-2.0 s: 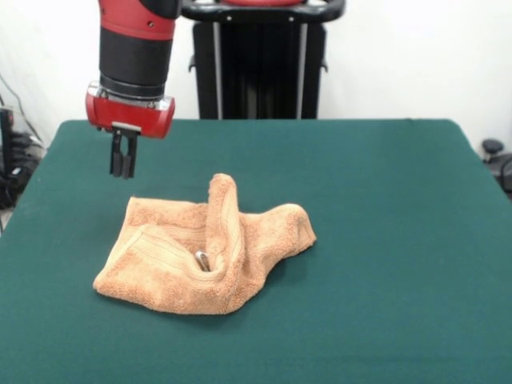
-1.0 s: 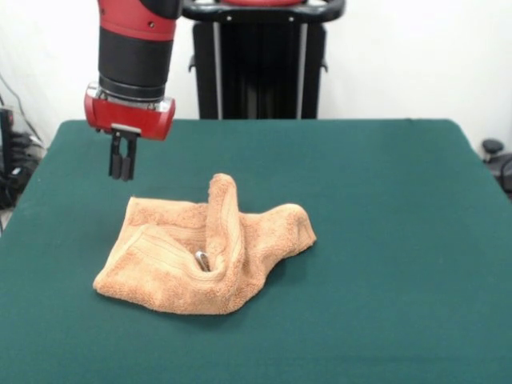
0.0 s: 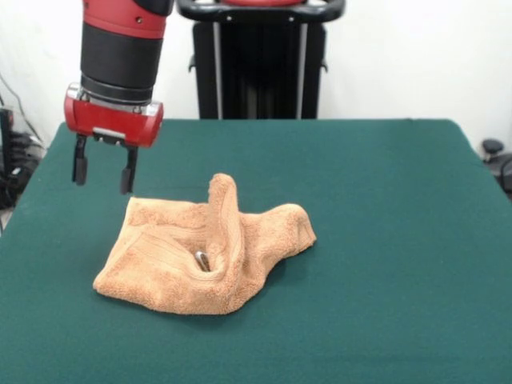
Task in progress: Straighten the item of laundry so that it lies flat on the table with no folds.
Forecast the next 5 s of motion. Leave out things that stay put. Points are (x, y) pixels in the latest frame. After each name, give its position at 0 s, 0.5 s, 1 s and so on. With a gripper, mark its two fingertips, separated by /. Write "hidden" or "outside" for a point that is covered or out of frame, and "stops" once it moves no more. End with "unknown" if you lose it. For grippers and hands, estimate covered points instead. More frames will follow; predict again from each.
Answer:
gripper: (123, 193)/(90, 186) (115, 200)/(80, 193) (116, 229)/(80, 222) (147, 246)/(110, 240) (166, 251)/(128, 245) (186, 250)/(147, 244) (223, 236)/(182, 231) (258, 214)/(215, 209) (259, 212)/(216, 207) (241, 227)/(201, 222) (226, 238)/(188, 232)

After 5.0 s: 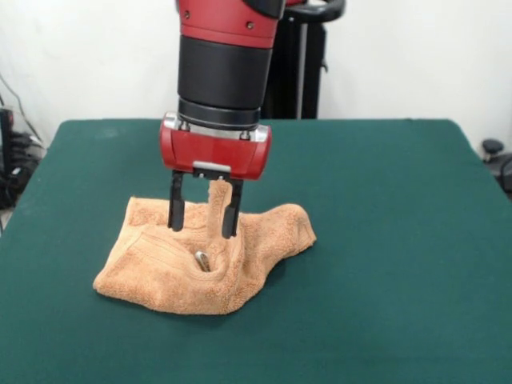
gripper: (226, 238)/(188, 232) (242, 246)/(205, 242) (274, 253)/(239, 250) (269, 243)/(236, 240) (252, 231)/(221, 227) (240, 212)/(209, 208) (244, 201)/(210, 196) (220, 195)/(186, 189) (193, 194)/(160, 188) (196, 198)/(163, 192) (198, 198)/(165, 192)

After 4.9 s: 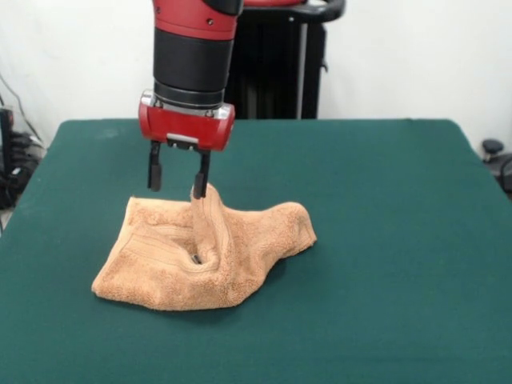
gripper: (196, 198)/(164, 192) (211, 199)/(178, 194) (223, 200)/(190, 195) (224, 203)/(192, 198) (230, 211)/(199, 207) (234, 221)/(205, 217) (228, 224)/(199, 220) stops

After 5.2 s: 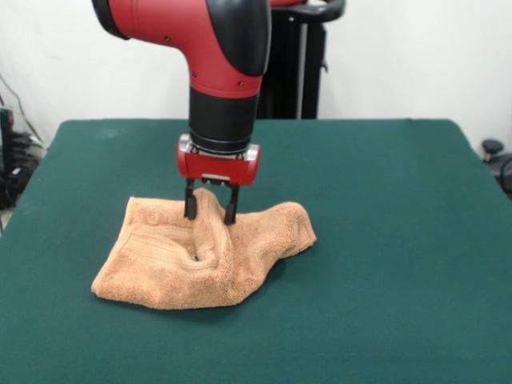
orange towel: (198, 250) (198, 250) (198, 250) (199, 251) (200, 251) (200, 246) (200, 223) (201, 188) (203, 156) (210, 122) (204, 78)
gripper: (227, 224)/(199, 220) (227, 224)/(199, 220) (227, 224)/(199, 220) (217, 222)/(217, 222) (222, 223)/(222, 223) (218, 211)/(218, 211) (209, 164)/(209, 164) (208, 100)/(208, 100) (209, 57)/(209, 57) outside outside

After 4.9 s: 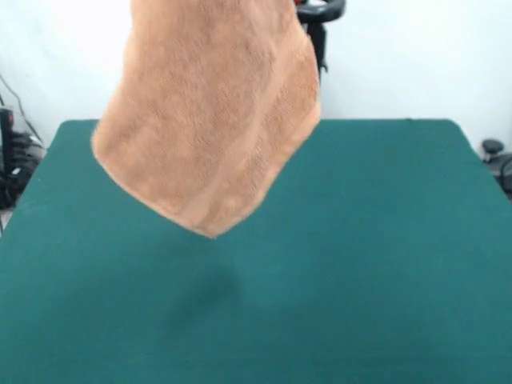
orange towel: (210, 84) (176, 56) (164, 84) (186, 110) (182, 149) (189, 177) (197, 211) (208, 245) (224, 258) (235, 277) (229, 293)
gripper: outside outside outside outside outside outside outside (213, 57)/(213, 57) (228, 78)/(228, 77) (233, 104)/(232, 103) (210, 133)/(210, 133)

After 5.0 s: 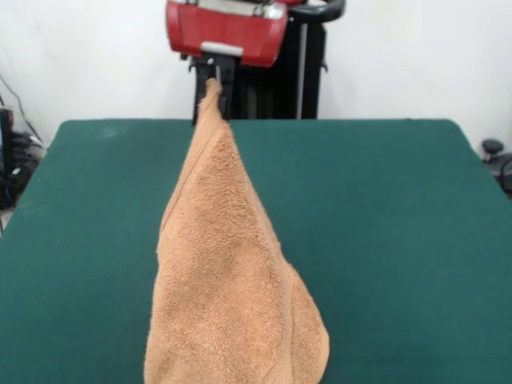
orange towel: (229, 293) (208, 290) (191, 288) (173, 283) (165, 276) (164, 276) (172, 281) (187, 277) (223, 262) (268, 247) (286, 241)
gripper: (210, 133)/(210, 133) (169, 143)/(169, 143) (150, 144)/(150, 144) (135, 155)/(134, 155) (129, 147)/(129, 147) (159, 166)/(159, 166) (224, 189)/(223, 189) (273, 194)/(272, 194) (331, 191)/(331, 191) (390, 178)/(390, 178) (394, 172)/(394, 172)

